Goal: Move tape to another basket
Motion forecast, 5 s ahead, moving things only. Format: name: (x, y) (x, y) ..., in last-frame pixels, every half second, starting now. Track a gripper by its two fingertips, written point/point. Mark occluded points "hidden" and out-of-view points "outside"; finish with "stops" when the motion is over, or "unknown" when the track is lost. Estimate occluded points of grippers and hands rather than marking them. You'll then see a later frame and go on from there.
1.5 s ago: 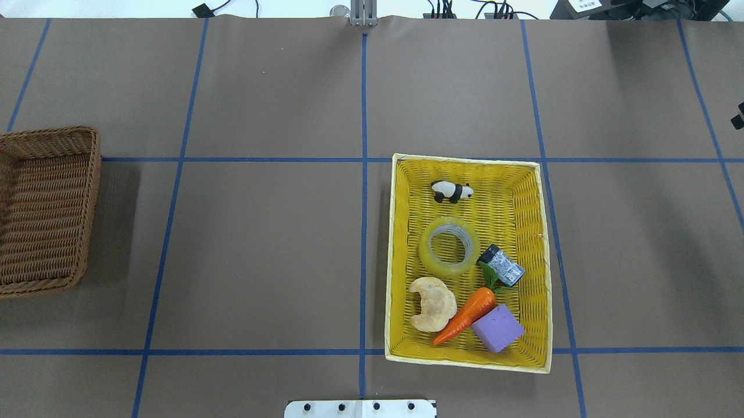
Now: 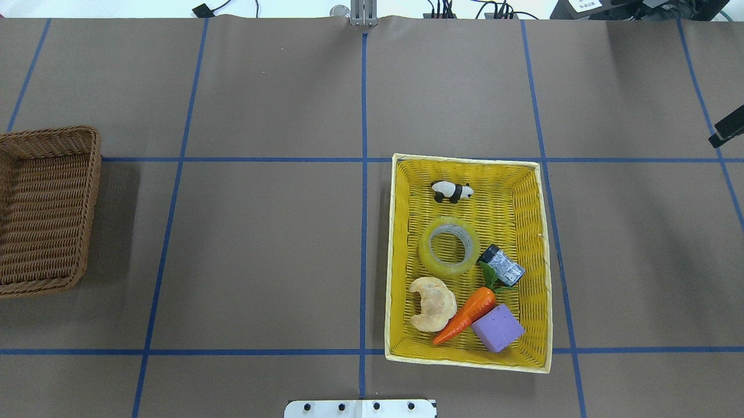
yellow tape roll: (449, 247) (449, 247) (449, 247) (449, 247) (449, 247) (449, 247) (448, 246) (447, 241) (441, 233) (421, 218) (400, 205)
robot's left gripper: outside outside outside outside outside outside outside outside outside outside (35, 99)/(68, 84)
robot's right gripper: (700, 152)/(740, 139) (674, 157)/(711, 143) (606, 160)/(641, 148) (491, 195)/(529, 182) (460, 228)/(497, 213) (461, 237)/(494, 224) (456, 240)/(484, 228) (459, 243)/(477, 235) (463, 228)/(471, 226) (442, 202)/(451, 202) (419, 207)/(427, 207)

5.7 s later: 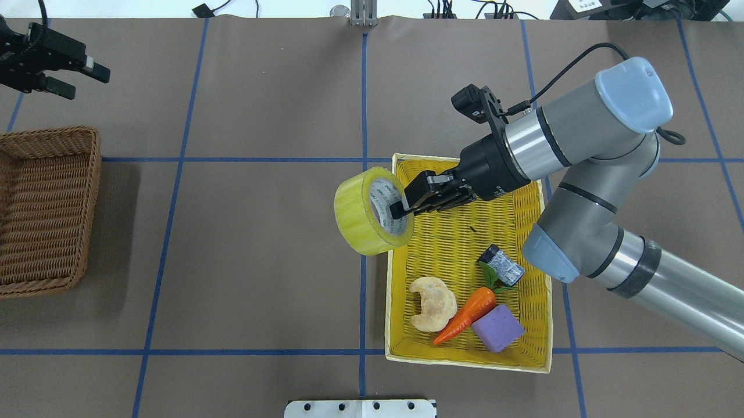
yellow tape roll: (373, 211) (328, 217) (312, 209) (306, 205) (298, 208) (293, 216) (289, 226) (288, 228) (281, 230) (268, 222) (197, 175)
robot's left gripper: (99, 95)/(131, 78) (158, 116)/(180, 86) (218, 149)/(221, 108) (250, 174)/(243, 127) (262, 191)/(253, 147) (274, 210)/(265, 169) (286, 221)/(279, 186) (291, 220)/(286, 195) (292, 215)/(290, 205) (283, 213)/(281, 203) (220, 152)/(216, 141)
robot's right gripper: (376, 215)/(384, 217) (341, 223)/(348, 227) (328, 218)/(333, 223) (316, 215)/(320, 221) (309, 221)/(313, 227) (304, 229)/(308, 235) (302, 239)/(306, 245) (301, 240)/(305, 246) (303, 232)/(313, 251) (324, 228)/(333, 251) (368, 213)/(378, 231)

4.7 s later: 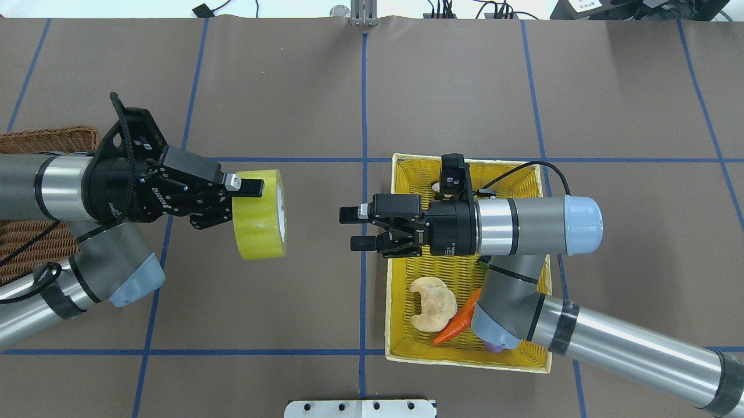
yellow tape roll: (259, 214) (154, 149) (82, 135) (31, 138) (0, 149) (0, 166) (10, 201) (19, 210) (29, 216) (38, 217) (42, 216)
robot's left gripper: (266, 195)/(263, 185) (169, 127)/(164, 116) (70, 114)/(67, 107) (24, 126)/(27, 122) outside/(2, 139) outside/(1, 158) (27, 196)/(37, 194) (49, 213)/(60, 212) (57, 216)/(68, 215) (53, 218)/(66, 217) (34, 208)/(76, 203)
robot's right gripper: (339, 217)/(348, 241) (385, 209)/(397, 224) (443, 166)/(459, 177) (530, 166)/(548, 169) (580, 160)/(606, 158) (613, 146)/(647, 138) (633, 156)/(669, 148) (636, 161)/(672, 153) (635, 160)/(670, 153) (631, 159)/(667, 153) (648, 138)/(684, 136)

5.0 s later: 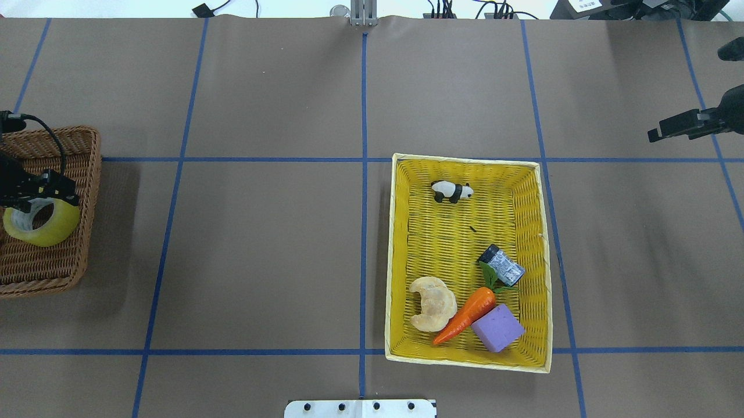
robot's left gripper: (35, 209)/(76, 204) outside/(23, 167) outside outside outside outside outside stops
robot's right gripper: (647, 140)/(683, 137) (688, 131)/(727, 132) outside outside outside outside outside stops

